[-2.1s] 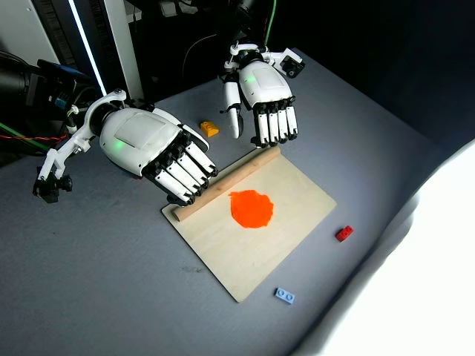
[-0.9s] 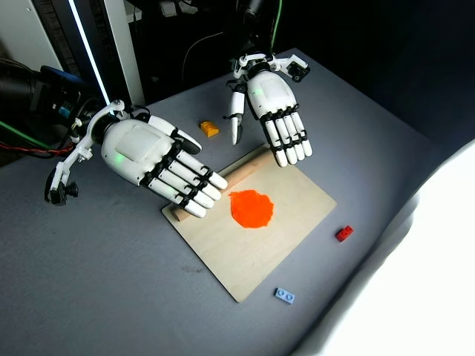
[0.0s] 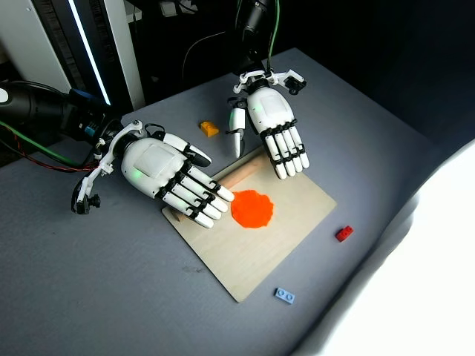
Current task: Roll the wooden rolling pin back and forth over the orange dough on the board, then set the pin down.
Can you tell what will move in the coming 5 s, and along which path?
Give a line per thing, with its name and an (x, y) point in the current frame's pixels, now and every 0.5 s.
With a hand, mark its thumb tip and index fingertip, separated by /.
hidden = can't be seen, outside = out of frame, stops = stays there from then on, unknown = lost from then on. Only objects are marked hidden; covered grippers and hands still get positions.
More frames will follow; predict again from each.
wooden rolling pin: (227, 183) (227, 183) (227, 183) (227, 183) (227, 183) (228, 184) (229, 186) (232, 188) (234, 190) (238, 194) (242, 198)
left robot hand: (210, 162)/(233, 199) (215, 168)/(236, 203) (219, 167)/(241, 202) (224, 171)/(247, 205) (220, 178)/(245, 206) (221, 179)/(246, 208) (223, 180)/(247, 209) (225, 183)/(250, 212) (227, 185)/(253, 216) (230, 189)/(256, 221) (234, 194)/(260, 226)
right robot hand: (238, 157)/(283, 178) (235, 159)/(279, 179) (237, 161)/(281, 181) (236, 163)/(283, 183) (239, 164)/(283, 184) (243, 164)/(285, 185) (245, 166)/(286, 187) (244, 171)/(287, 191) (243, 175)/(288, 196) (245, 179)/(291, 200) (248, 182)/(295, 202)

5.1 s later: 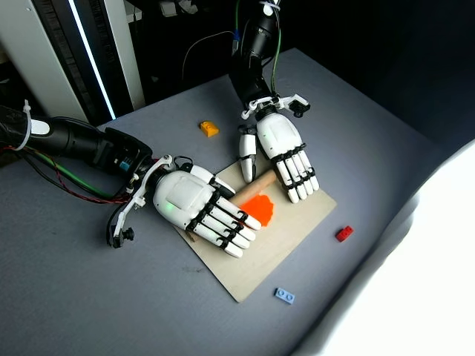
wooden rolling pin: (243, 198) (246, 201) (247, 203) (249, 205) (250, 207) (253, 210) (256, 214) (259, 219) (262, 222) (264, 227) (267, 231)
left robot hand: (235, 194)/(260, 227) (238, 197)/(264, 231) (240, 198)/(267, 234) (242, 200)/(269, 236) (244, 201)/(270, 239) (247, 205)/(273, 243) (250, 209)/(275, 248) (251, 215)/(277, 256) (254, 219)/(280, 261) (256, 224)/(283, 266) (259, 228)/(285, 271)
right robot hand: (249, 182)/(295, 202) (249, 185)/(295, 207) (251, 188)/(297, 209) (253, 190)/(301, 212) (255, 192)/(305, 214) (257, 196)/(308, 218) (260, 199)/(311, 222) (262, 205)/(314, 227) (265, 209)/(317, 232) (268, 212)/(319, 235) (270, 216)/(322, 239)

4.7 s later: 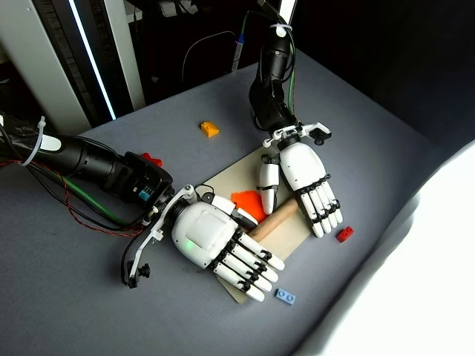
wooden rolling pin: (265, 228) (267, 232) (269, 237) (269, 237) (269, 237) (269, 237) (268, 236) (266, 233) (264, 232) (262, 230) (259, 227)
left robot hand: (257, 225)/(284, 268) (260, 229)/(286, 272) (260, 234)/(285, 280) (258, 234)/(283, 279) (256, 234)/(282, 279) (254, 234)/(279, 277) (252, 228)/(276, 273) (250, 222)/(273, 269) (248, 219)/(270, 264) (247, 214)/(266, 259) (243, 208)/(262, 252)
right robot hand: (269, 214)/(320, 237) (271, 217)/(324, 240) (272, 222)/(325, 247) (272, 223)/(325, 248) (272, 224)/(324, 249) (272, 224)/(323, 249) (272, 221)/(321, 247) (270, 217)/(318, 244) (268, 212)/(314, 239) (265, 205)/(310, 233) (265, 200)/(308, 229)

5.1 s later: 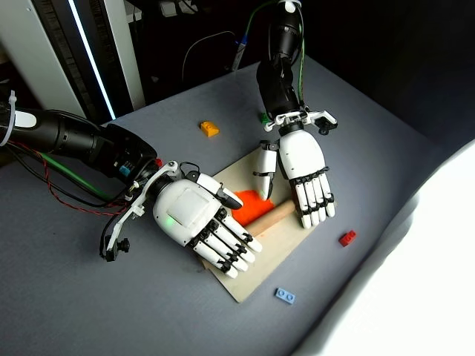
wooden rolling pin: (259, 226) (257, 222) (254, 218) (248, 212) (243, 208) (241, 205) (239, 202) (237, 198) (235, 195) (233, 192) (230, 189)
left robot hand: (242, 206)/(261, 250) (239, 203)/(258, 247) (237, 200)/(256, 244) (234, 194)/(254, 235) (230, 189)/(252, 227) (227, 187)/(249, 224) (223, 186)/(246, 221) (221, 183)/(244, 218) (219, 182)/(241, 217) (216, 181)/(238, 216) (214, 179)/(235, 214)
right robot hand: (265, 200)/(307, 228) (265, 193)/(307, 221) (264, 188)/(305, 217) (260, 185)/(300, 213) (255, 177)/(292, 207) (251, 173)/(289, 203) (248, 169)/(285, 199) (245, 164)/(283, 193) (242, 161)/(280, 189) (239, 160)/(277, 188) (237, 158)/(274, 187)

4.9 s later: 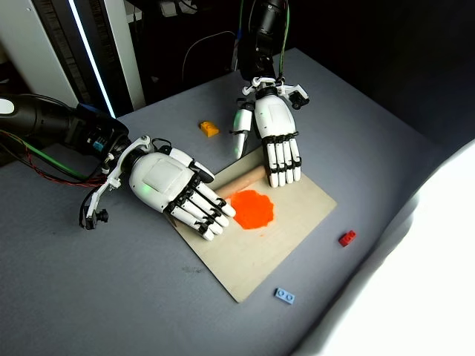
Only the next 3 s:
left robot hand: (214, 179)/(235, 214) (214, 179)/(235, 214) (215, 179)/(236, 214) (218, 176)/(242, 211) (218, 169)/(243, 208) (211, 166)/(233, 213) (206, 163)/(225, 217)
right robot hand: (237, 159)/(275, 187) (237, 157)/(273, 186) (239, 156)/(275, 186) (244, 156)/(282, 186) (245, 149)/(285, 182) (241, 133)/(274, 170) (237, 120)/(266, 161)

